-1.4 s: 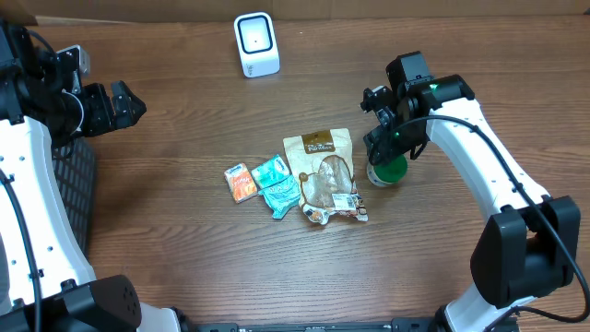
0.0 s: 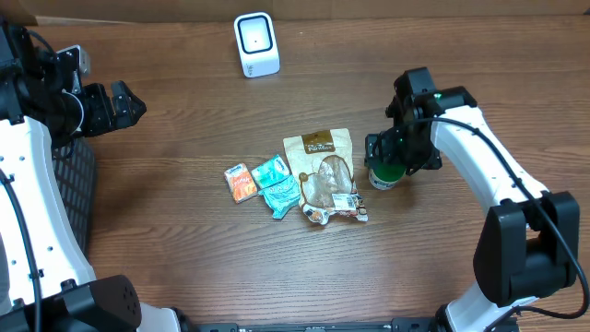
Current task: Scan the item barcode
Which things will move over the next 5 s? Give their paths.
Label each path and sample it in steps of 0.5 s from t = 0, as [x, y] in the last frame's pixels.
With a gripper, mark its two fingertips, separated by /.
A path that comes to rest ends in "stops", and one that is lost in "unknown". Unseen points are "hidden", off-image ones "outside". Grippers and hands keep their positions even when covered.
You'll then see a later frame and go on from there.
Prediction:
white jar with green lid: [387, 172] [387, 172] [387, 172] [387, 172] [387, 172] [372, 162] [340, 146] [313, 135] stops
robot's right gripper: [368, 167]/[410, 166] [368, 168]/[409, 167] [368, 167]/[409, 166] [368, 168]/[409, 166] [373, 170]/[401, 168] [369, 163]/[394, 161] [327, 144]/[337, 137] [322, 135]/[324, 129] stops

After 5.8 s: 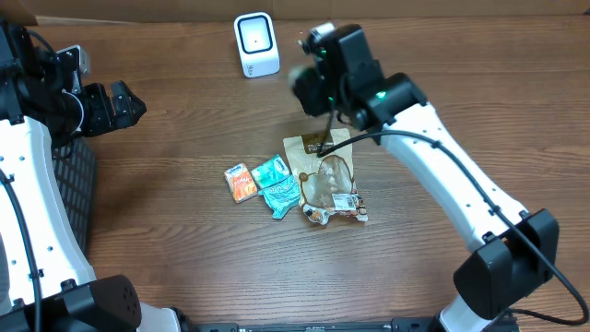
white jar with green lid: [305, 81] [275, 7] [262, 16] [255, 30] [262, 28] [279, 34] [340, 68] [400, 103] [443, 136] [456, 146] [462, 153]
robot's right gripper: [297, 83]/[322, 71] [265, 30]/[287, 12] [258, 39]/[272, 20] [256, 50]/[264, 31] [266, 46]/[274, 26] [269, 51]/[279, 31] [318, 32]/[347, 14] [404, 102]/[433, 101] [434, 134]/[460, 138] [447, 138]/[472, 146] [450, 147]/[479, 160]

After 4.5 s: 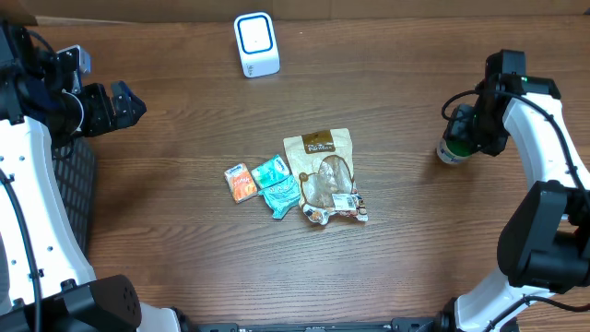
beige and brown snack pouch: [324, 176] [324, 176] [324, 176] [324, 176] [324, 176] [320, 178] [311, 181] [313, 180] [313, 180] [316, 177] [327, 167]
robot's right gripper: [447, 139]/[472, 147] [447, 146]/[480, 160] [439, 118]/[480, 137] [365, 122]/[402, 133] [345, 166]/[369, 174] [330, 178]/[350, 188] [335, 187]/[335, 187] [330, 167]/[346, 167] [275, 209]/[307, 183] [288, 219]/[314, 190] [306, 210]/[326, 190]

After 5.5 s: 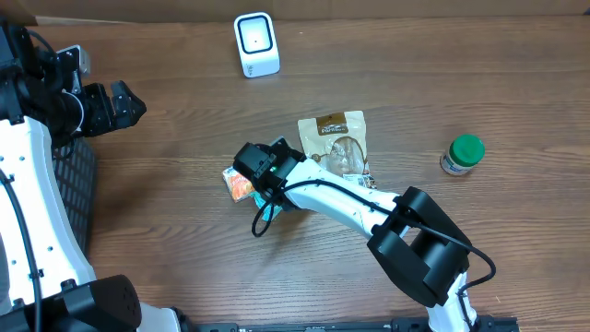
beige and brown snack pouch: [337, 157] [337, 157] [337, 157] [337, 157] [337, 157] [338, 156] [340, 154] [354, 149] [354, 149] [354, 156] [360, 159]
robot's left gripper: [90, 125]/[139, 109] [90, 125]/[139, 109] [80, 110]/[131, 96] [118, 102]/[150, 85] [171, 88]/[198, 81] [161, 94]/[196, 84] [158, 95]/[195, 85] [157, 95]/[195, 85] [156, 96]/[196, 85] [155, 96]/[198, 85] [150, 100]/[195, 89]
robot's right gripper: [307, 183]/[307, 183] [309, 170]/[313, 168] [368, 121]/[377, 123] [376, 140]/[385, 142] [344, 159]/[350, 160] [292, 191]/[299, 190] [318, 193]/[326, 193] [354, 136]/[363, 135] [329, 124]/[341, 125] [319, 115]/[331, 118] [310, 155]/[322, 157]

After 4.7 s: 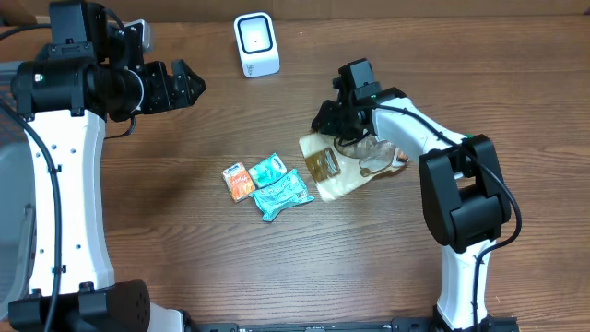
beige and brown snack pouch: [354, 159] [364, 160] [368, 160] [368, 160] [359, 163] [339, 170] [328, 175] [328, 175] [328, 175] [333, 174] [338, 172]
robot's left gripper: [153, 98]/[197, 87] [150, 100]/[195, 89] [149, 101]/[194, 89] [152, 104]/[196, 92] [187, 109]/[222, 102] [197, 110]/[231, 104] [259, 131]/[260, 131] [298, 163]/[298, 163] [302, 165]/[302, 165] [308, 169]/[309, 169] [311, 177]/[311, 177]
robot's right gripper: [315, 127]/[327, 129] [313, 171]/[327, 173] [357, 141]/[376, 145] [393, 141]/[412, 145] [387, 155]/[405, 158] [348, 167]/[366, 169] [345, 156]/[365, 161] [367, 145]/[387, 151] [367, 145]/[386, 151] [367, 146]/[386, 151] [356, 144]/[373, 147]

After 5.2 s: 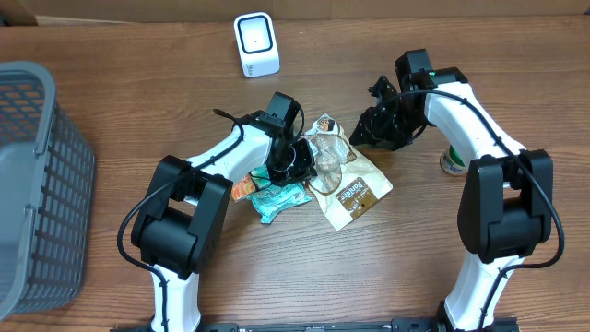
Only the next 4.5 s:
beige and brown snack pouch: [339, 172] [339, 172] [340, 172] [339, 174] [337, 177] [337, 180] [337, 180] [335, 176] [335, 169] [335, 158]
robot's left gripper: [312, 177]/[312, 177] [312, 177]/[312, 177] [312, 177]/[312, 177] [312, 175]/[312, 175] [312, 175]/[312, 175] [312, 175]/[312, 175] [312, 175]/[312, 175] [302, 170]/[302, 170] [254, 99]/[256, 98] [139, 103]/[171, 93]
robot's right gripper: [352, 143]/[366, 145] [346, 159]/[364, 158] [354, 158]/[370, 157] [340, 174]/[352, 175] [329, 176]/[335, 177] [330, 182]/[340, 185] [336, 188]/[343, 190] [336, 184]/[337, 185] [339, 177]/[339, 178] [342, 164]/[342, 164]

